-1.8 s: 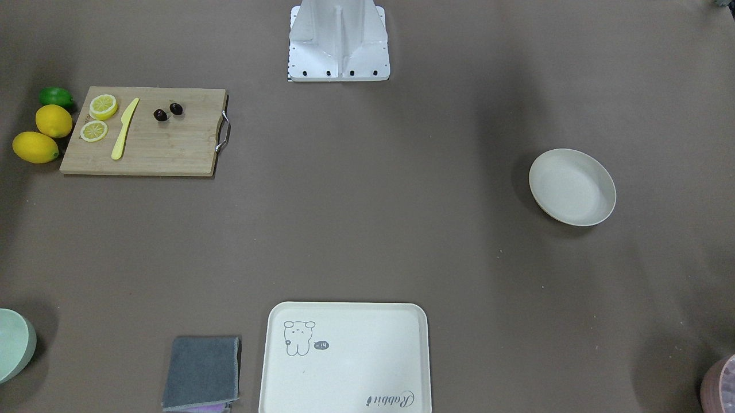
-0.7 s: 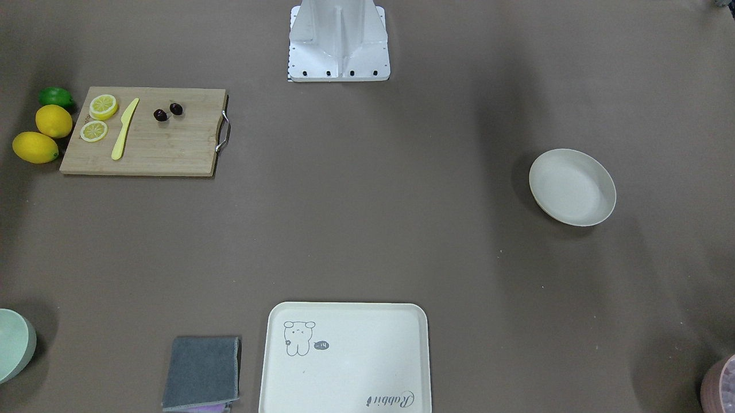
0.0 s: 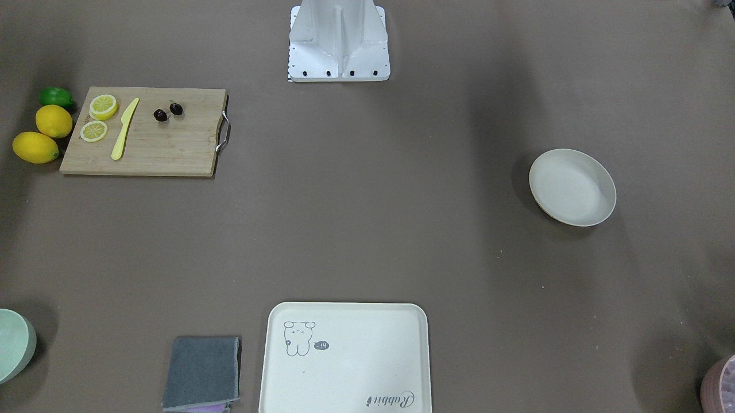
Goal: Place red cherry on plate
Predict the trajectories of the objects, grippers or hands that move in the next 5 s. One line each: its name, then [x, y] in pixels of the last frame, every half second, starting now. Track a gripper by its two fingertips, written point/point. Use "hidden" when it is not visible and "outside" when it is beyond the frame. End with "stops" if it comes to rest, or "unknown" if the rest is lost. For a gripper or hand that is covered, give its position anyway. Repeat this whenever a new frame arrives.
round cream plate: [572, 187] [572, 187] [572, 187] [572, 187] [572, 187] [574, 182] [575, 177] [573, 170] [571, 163] [547, 161] [518, 159]
robot's left gripper: outside outside/[711, 127] [692, 180]/[653, 180] [638, 195]/[599, 197] [633, 185]/[597, 183] [629, 176]/[597, 173] [622, 176]/[604, 174] [614, 172]/[611, 172] [616, 167]/[615, 167] [618, 153]/[616, 153] [588, 151]/[587, 151]

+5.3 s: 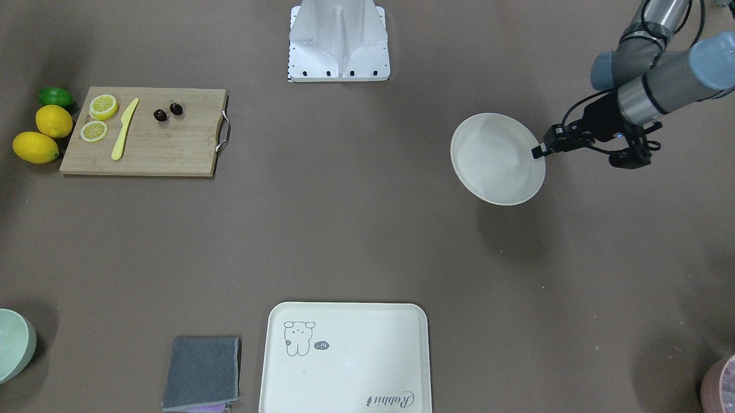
round cream plate: [497, 158] [452, 156] [408, 154] [363, 152] [352, 151] [346, 149] [343, 154] stops
robot's left gripper: [536, 160]/[535, 160] [468, 166]/[466, 166] [427, 157]/[425, 157] [402, 146]/[401, 146] [390, 138]/[388, 138] [387, 142]/[385, 142] [386, 149]/[384, 150] [395, 150]/[375, 151] [404, 149]/[368, 150] [431, 142]/[394, 143] [514, 138]/[477, 134]

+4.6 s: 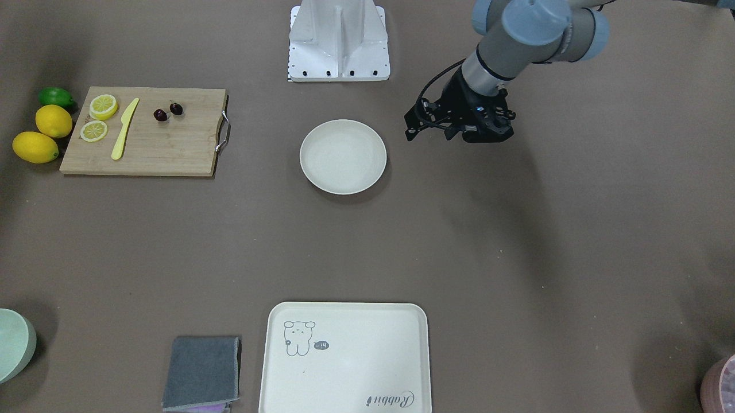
robot's left gripper: [449, 140]/[411, 139] [545, 139]/[508, 135] [619, 144]/[585, 140] [697, 156]/[664, 154] outside/[719, 153] outside/[724, 149] outside/[729, 148] stops
robot's right gripper: outside outside outside outside outside outside outside outside outside [38, 107]/outside [132, 114]/[88, 103]

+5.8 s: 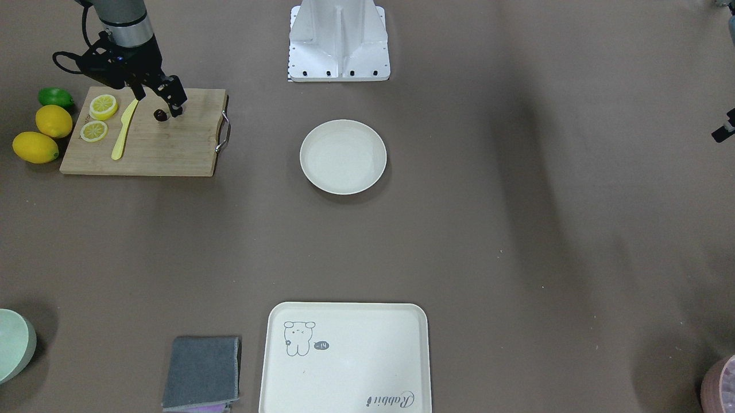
pair of dark red cherries: [168, 112] [168, 112] [168, 112] [167, 111] [166, 106] [165, 102] [168, 96] [170, 90] [173, 84] [224, 100] [274, 118]
robot's left gripper: outside/[731, 144] outside/[730, 143] outside/[730, 142] outside/[730, 142] outside/[730, 141] outside/[732, 139] outside/[732, 138] outside/[732, 137] outside/[733, 134] outside/[732, 126] outside/[732, 125]
robot's right gripper: [176, 116]/[144, 100] [165, 123]/[138, 108] [176, 123]/[151, 108] [179, 120]/[161, 110] [175, 118]/[164, 112] [172, 107]/[166, 104] [158, 78]/[151, 74] [142, 69]/[134, 66] [171, 76]/[161, 73] [232, 98]/[222, 96] [280, 117]/[271, 115]

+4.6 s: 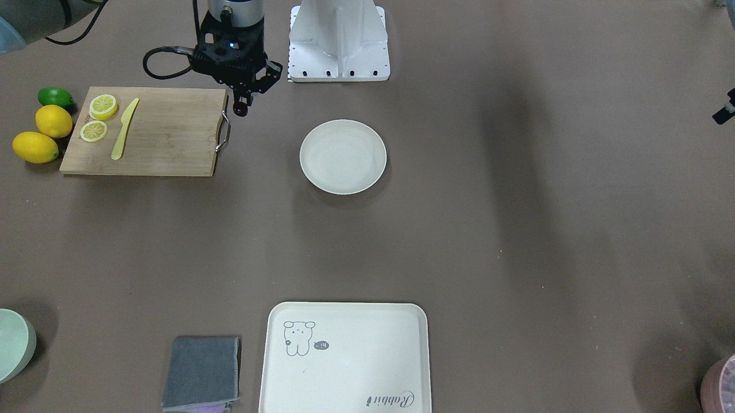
pair of dark red cherries: [241, 107] [288, 123] [322, 146] [331, 153] stops
robot's left gripper: outside/[732, 126] outside/[732, 125] outside/[731, 123] outside/[730, 123] outside/[730, 124] outside/[730, 124] outside/[731, 123] outside/[729, 123] outside/[725, 124] outside/[715, 128] outside/[709, 130]
robot's right gripper: [247, 104]/[238, 102] [294, 122]/[285, 121] [326, 145]/[318, 145] [340, 156]/[332, 156] [343, 158]/[335, 157] [355, 157]/[323, 153] [355, 141]/[316, 137] [300, 121]/[255, 115] [182, 138]/[131, 132] [45, 144]/outside outside

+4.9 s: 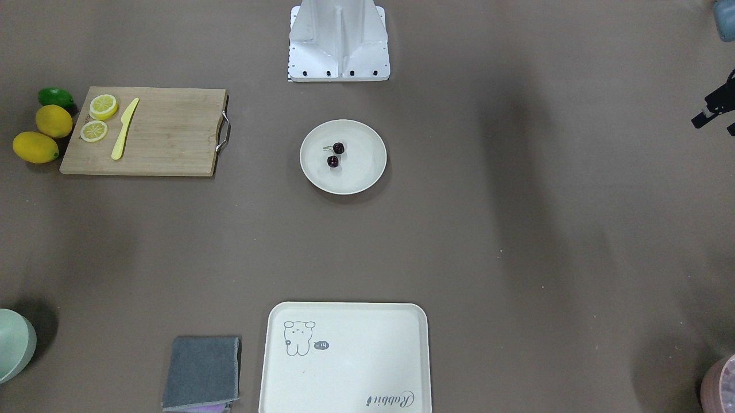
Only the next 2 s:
robot's left gripper: outside/[709, 130] outside/[711, 133] outside/[726, 140] outside outside

